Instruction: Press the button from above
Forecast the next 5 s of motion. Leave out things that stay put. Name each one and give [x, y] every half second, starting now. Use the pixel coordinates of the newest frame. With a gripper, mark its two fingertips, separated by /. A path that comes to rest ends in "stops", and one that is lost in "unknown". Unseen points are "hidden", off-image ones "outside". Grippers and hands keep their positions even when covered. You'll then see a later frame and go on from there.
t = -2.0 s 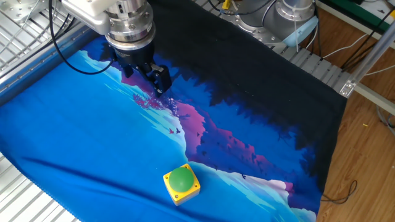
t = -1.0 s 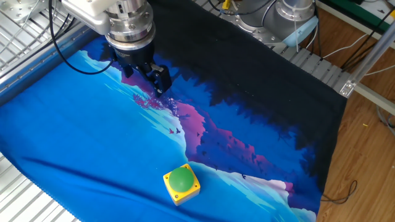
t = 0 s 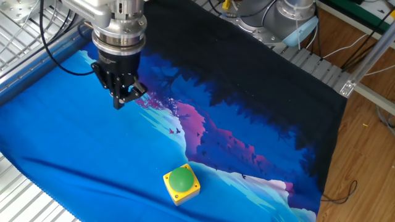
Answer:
gripper: [119, 105]/[119, 105] [126, 104]/[125, 104] [137, 100]/[136, 100] [135, 98]/[134, 98] [134, 97]/[134, 97] [129, 98]/[129, 98] [121, 99]/[121, 99] [136, 108]/[135, 107] [157, 147]/[156, 147] [168, 178]/[167, 178] [182, 179]/[181, 179]

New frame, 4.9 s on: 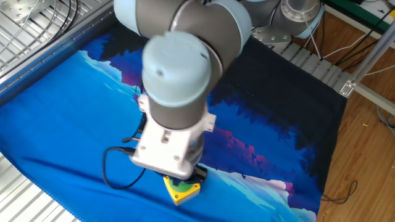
gripper: [178, 181]/[178, 181] [184, 174]/[183, 174] [183, 175]/[183, 175] [184, 178]/[183, 178] [184, 179]/[184, 179] [181, 176]/[181, 176] [176, 170]/[175, 170] [153, 164]/[153, 164] [136, 160]/[135, 160] [128, 167]/[128, 166] [127, 171]/[127, 170]

